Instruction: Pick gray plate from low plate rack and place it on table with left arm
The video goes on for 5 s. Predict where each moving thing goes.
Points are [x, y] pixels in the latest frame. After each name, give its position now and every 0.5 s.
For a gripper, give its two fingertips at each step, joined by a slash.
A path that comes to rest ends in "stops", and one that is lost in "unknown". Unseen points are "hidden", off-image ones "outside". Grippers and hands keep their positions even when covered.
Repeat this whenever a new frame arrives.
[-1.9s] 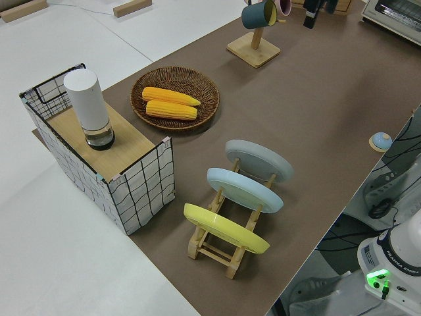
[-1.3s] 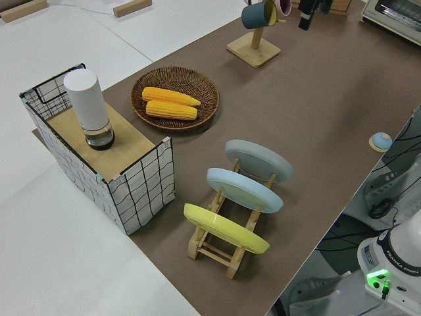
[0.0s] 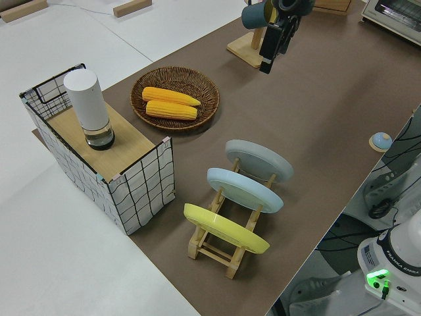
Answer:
gray plate: [259, 162] [259, 162] [259, 162] [260, 161] [260, 159] [261, 158] [264, 151] [268, 142] [274, 132] [291, 111] [304, 98]
black robot gripper: [264, 72]/[282, 52] [256, 105]/[274, 85] [248, 139]/[266, 118] [247, 153]/[262, 135] [250, 154]/[260, 141] [253, 155]/[258, 148] [257, 147]/[261, 141] [261, 137]/[265, 131] [266, 126]/[270, 120] [280, 106]/[283, 101] [289, 94]/[293, 90]

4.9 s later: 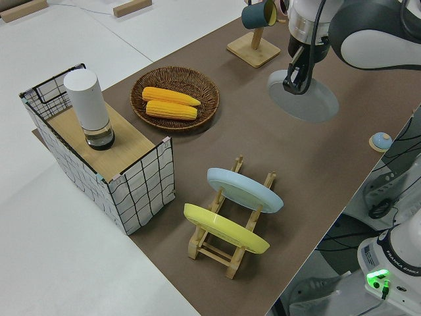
gray plate: [303, 96] [306, 102] [308, 108] [306, 115] [303, 122] [300, 129] [298, 134] [296, 138] stops
black robot gripper: [289, 92]/[293, 87] [289, 102]/[292, 97] [289, 112]/[292, 107] [286, 120]/[289, 114] [282, 127]/[285, 122] [278, 134]/[280, 129] [275, 136]/[288, 125] [270, 128]/[292, 113] [264, 102]/[289, 84] [260, 76]/[287, 57] [267, 53]/[294, 34]

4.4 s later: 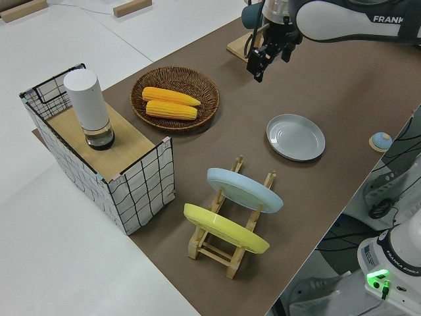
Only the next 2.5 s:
black robot gripper: [259, 81]/[286, 61] [266, 58]/[293, 38] [272, 39]/[298, 20] [269, 45]/[295, 28] [266, 52]/[291, 37] [264, 57]/[289, 43]

